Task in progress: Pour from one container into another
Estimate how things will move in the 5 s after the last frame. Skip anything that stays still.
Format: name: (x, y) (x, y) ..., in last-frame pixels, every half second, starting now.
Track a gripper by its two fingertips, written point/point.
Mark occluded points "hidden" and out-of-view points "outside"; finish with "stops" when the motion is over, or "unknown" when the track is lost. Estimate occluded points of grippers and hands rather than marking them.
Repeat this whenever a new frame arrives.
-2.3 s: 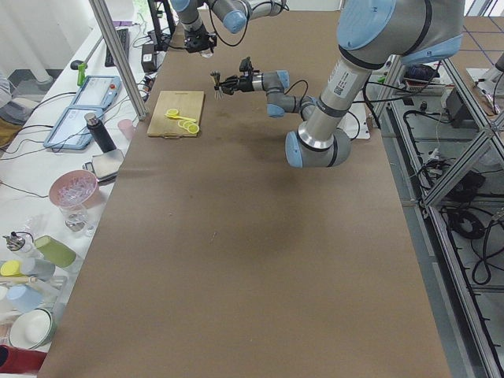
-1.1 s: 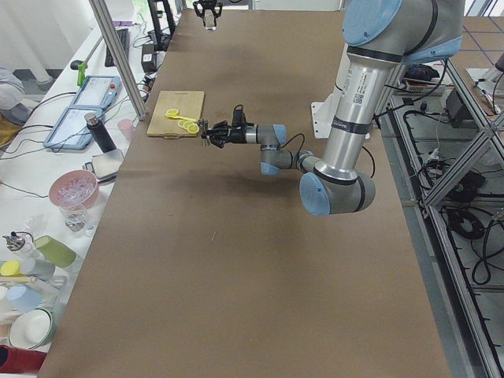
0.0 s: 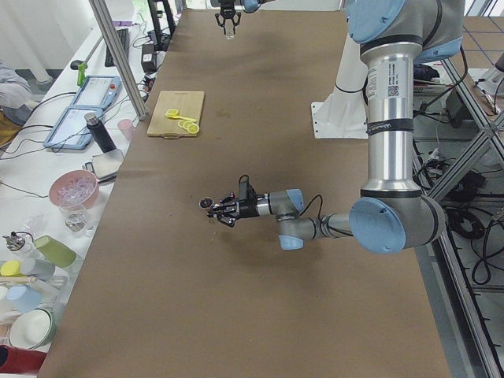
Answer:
steel jigger: (209, 210) (212, 215) (216, 219) (219, 223) (221, 225) (223, 226) stops
small clear glass cup: (229, 31) (229, 37) (230, 42) (228, 47) (220, 50) (215, 52) (215, 53) (215, 55) stops
robot's left gripper: (208, 215)/(209, 211) (210, 223)/(210, 219) (212, 227)/(212, 222) (218, 229)/(218, 225) (220, 231)/(220, 226) (221, 231)/(221, 226) (224, 237)/(223, 221) (225, 239)/(224, 218) (227, 237)/(225, 216) (230, 235)/(229, 213) (232, 222)/(233, 201)
robot's right gripper: (236, 38)/(227, 38) (236, 45)/(229, 45) (238, 50)/(231, 51) (233, 53)/(226, 54) (223, 56)/(216, 57) (220, 57)/(213, 58) (219, 58)/(212, 59) (220, 61)/(212, 61) stops

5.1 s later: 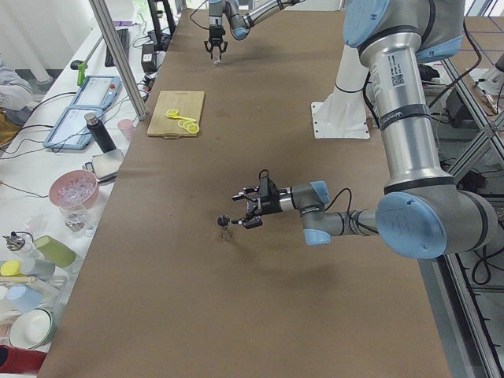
robot's left gripper: (231, 221)/(232, 199) (223, 215)/(227, 194) (211, 208)/(218, 188) (190, 209)/(202, 191) (183, 250)/(189, 226) (198, 289)/(200, 260) (214, 303)/(213, 272) (189, 276)/(194, 246) (207, 281)/(211, 252) (223, 279)/(229, 250) (235, 278)/(241, 249)
robot's right gripper: (222, 62)/(214, 62) (223, 63)/(215, 62) (223, 63)/(215, 62) (223, 63)/(215, 62) (225, 61)/(212, 61) (225, 61)/(210, 60) (219, 60)/(204, 58) (204, 55)/(191, 50) (196, 36)/(187, 28) (211, 20)/(205, 11) (230, 14)/(227, 7)

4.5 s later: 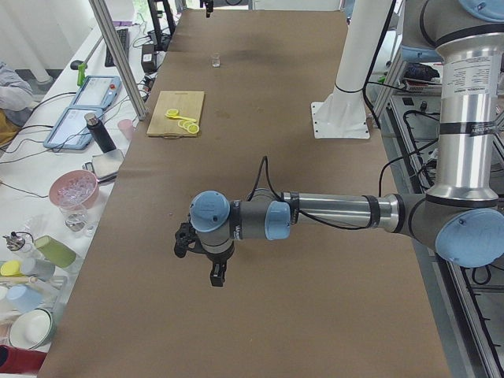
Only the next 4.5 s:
robot's left gripper: (224, 278)/(230, 249) (236, 278)/(241, 249) (238, 280)/(243, 251) (238, 282)/(243, 253) (239, 283)/(243, 254) (240, 285)/(244, 256) stops
robot's right gripper: (212, 19)/(207, 11) (231, 14)/(229, 7) (245, 13)/(243, 6) stops

